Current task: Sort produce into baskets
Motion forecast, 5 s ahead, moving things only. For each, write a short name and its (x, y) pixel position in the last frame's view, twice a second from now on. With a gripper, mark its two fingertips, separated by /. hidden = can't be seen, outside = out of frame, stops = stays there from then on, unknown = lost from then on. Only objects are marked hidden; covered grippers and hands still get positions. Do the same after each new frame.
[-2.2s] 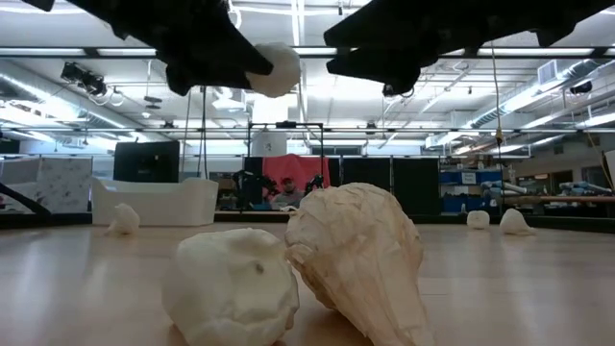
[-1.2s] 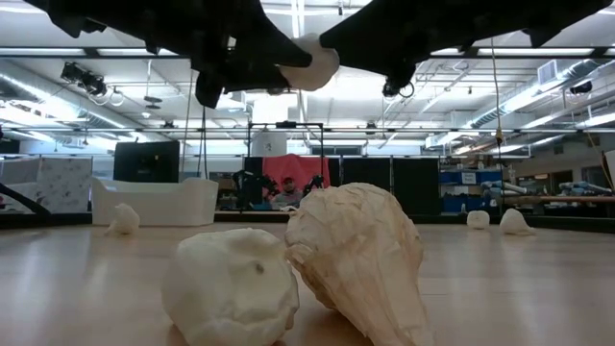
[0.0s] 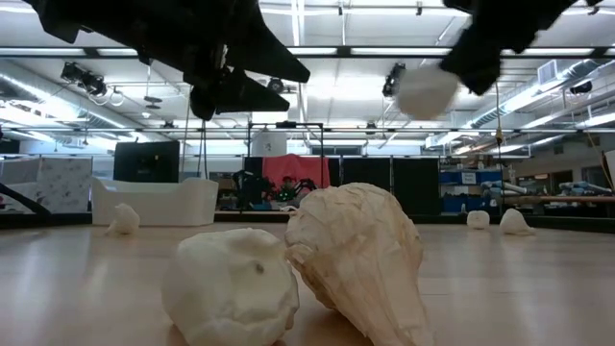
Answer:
small white garlic bulb: (124, 220) (124, 220) (124, 220) (124, 220) (124, 220) (131, 216) (164, 183) (263, 68) (292, 44) (319, 43) (321, 39)
robot's left gripper: (290, 107)/(309, 78) (287, 106)/(307, 78) (285, 108)/(305, 82) (240, 113)/(253, 93) (137, 178)/(151, 181) (110, 222)/(120, 229) (173, 202)/(176, 202) (273, 59)/(274, 44) (297, 50)/(298, 34) (327, 43)/(330, 25) (328, 44)/(331, 25)
robot's right gripper: (437, 70)/(434, 79) outside outside outside outside outside/(599, 57) (552, 37)/(527, 68) (414, 25)/(406, 40) (334, 43)/(336, 41) (323, 51)/(325, 41) (323, 50)/(325, 43)

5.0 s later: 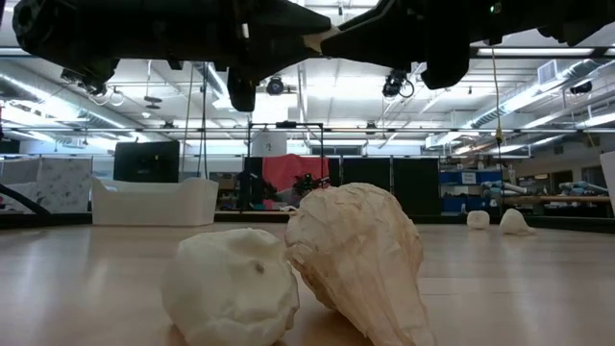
small white garlic bulb: (321, 39) (331, 38) (453, 60) hidden hidden hidden hidden hidden hidden hidden hidden
beige garlic bulb: hidden hidden hidden hidden hidden hidden hidden hidden (350, 182) (374, 157) (414, 115)
robot's left gripper: (328, 44)/(331, 25) (326, 55)/(332, 24) (327, 96)/(339, 69) (321, 143)/(332, 129) (313, 165)/(325, 164) (310, 163)/(321, 163) (310, 199)/(320, 203) (303, 215)/(312, 221) (321, 202)/(328, 202) (397, 144)/(402, 140) (428, 109)/(436, 99)
robot's right gripper: (323, 50)/(325, 43) (333, 49)/(334, 45) (440, 59)/(434, 60) outside outside outside outside outside (577, 97)/(544, 106) (469, 65)/(460, 68) (462, 71)/(445, 75)

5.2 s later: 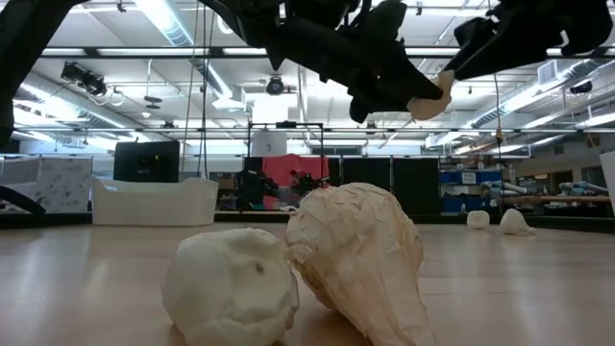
beige garlic bulb: (430, 98) (432, 98) (452, 113) (543, 92) hidden hidden hidden hidden hidden hidden hidden
beige garlic bulb: hidden hidden hidden hidden hidden hidden hidden hidden hidden (406, 144) (420, 132)
robot's left gripper: (433, 105)/(440, 94) (434, 106)/(441, 95) (431, 109)/(446, 88) (416, 131)/(431, 114) (406, 144)/(418, 131) (379, 172)/(385, 162) (349, 195)/(350, 194) (346, 212)/(348, 215) (348, 225)/(349, 229) (390, 167)/(394, 162) (431, 128)/(436, 117)
robot's right gripper: (455, 79)/(440, 81) (441, 90)/(438, 89) (453, 100)/(453, 100) (530, 85)/(530, 85) outside outside outside outside/(585, 75) (531, 47)/(517, 75) (512, 97)/(503, 116) (471, 81)/(466, 100)

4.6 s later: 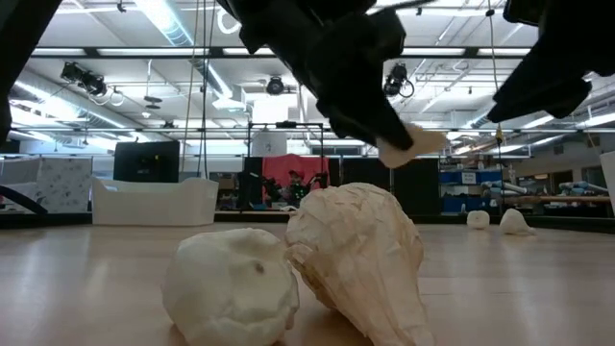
beige garlic bulb: (406, 144) (423, 129) (440, 115) (450, 106) hidden hidden hidden hidden hidden hidden hidden
papery beige garlic bulb: (359, 261) (359, 261) (359, 261) (359, 261) (359, 261) (359, 261) (359, 261) (359, 261) (357, 264) (352, 268) (395, 225)
robot's left gripper: (404, 154)/(408, 148) (433, 126)/(439, 115) (441, 117)/(448, 104) (438, 123)/(449, 102) (425, 136)/(438, 114) (428, 131)/(442, 103) (366, 155)/(365, 119) (384, 114)/(396, 56) (370, 176)/(384, 142) (382, 223)/(405, 219) (370, 241)/(384, 246)
robot's right gripper: (497, 102)/(491, 118) (470, 87)/(464, 105) (461, 98)/(460, 101) (504, 102)/(502, 104) outside outside outside outside outside outside outside

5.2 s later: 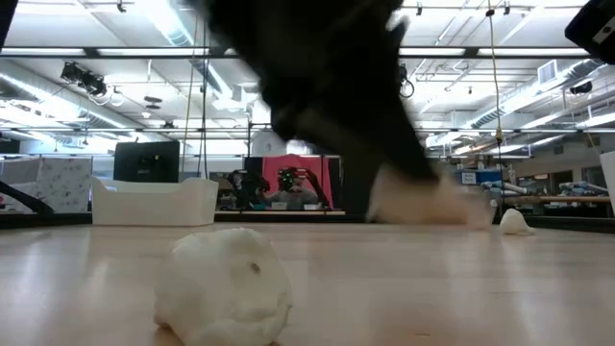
papery beige garlic bulb: (425, 195) (473, 32) (472, 29) (474, 32) hidden hidden hidden hidden hidden hidden hidden
white garlic bulb with dark spot: (224, 289) (224, 289) (224, 289) (224, 289) (224, 289) (224, 289) (228, 288) (238, 284) (248, 280) (337, 210) (479, 96)
robot's left gripper: (408, 187)/(430, 185) (450, 32)/(476, 20) (449, 30)/(474, 19) (452, 28)/(478, 15) (452, 22)/outside (449, 30)/outside (418, 75)/outside (249, 192)/(161, 140) (269, 276)/(224, 315) (322, 252)/(323, 264) (478, 106)/(509, 94)
robot's right gripper: outside/(613, 7) outside/(563, 21) (521, 13)/(503, 39) (500, 33)/(495, 40) (548, 46)/(547, 47) outside outside outside outside outside (595, 59)/(568, 84)

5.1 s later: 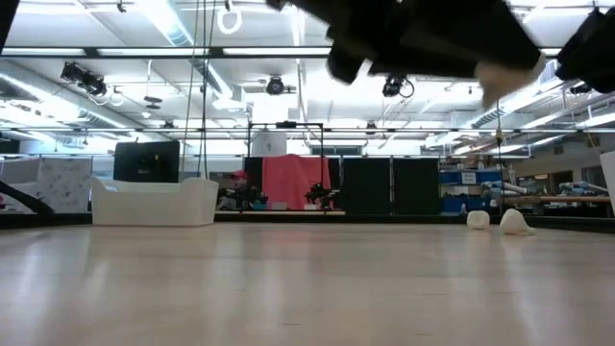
white garlic bulb with dark spot: (507, 73) (509, 48) (511, 22) (512, 2) hidden hidden hidden hidden hidden hidden hidden
robot's left gripper: (498, 74)/(530, 62) outside outside outside (477, 74)/(526, 68) (466, 90)/(513, 83) (448, 129)/(487, 125) (430, 159)/(453, 159) (423, 162)/(440, 162) (391, 194)/(402, 198) (373, 206)/(382, 210)
robot's right gripper: (587, 50)/(560, 78) outside/(517, 36) outside/(517, 8) outside outside outside outside (521, 143)/(524, 145) (502, 178)/(505, 179) (503, 217)/(510, 213) (511, 229)/(515, 228)

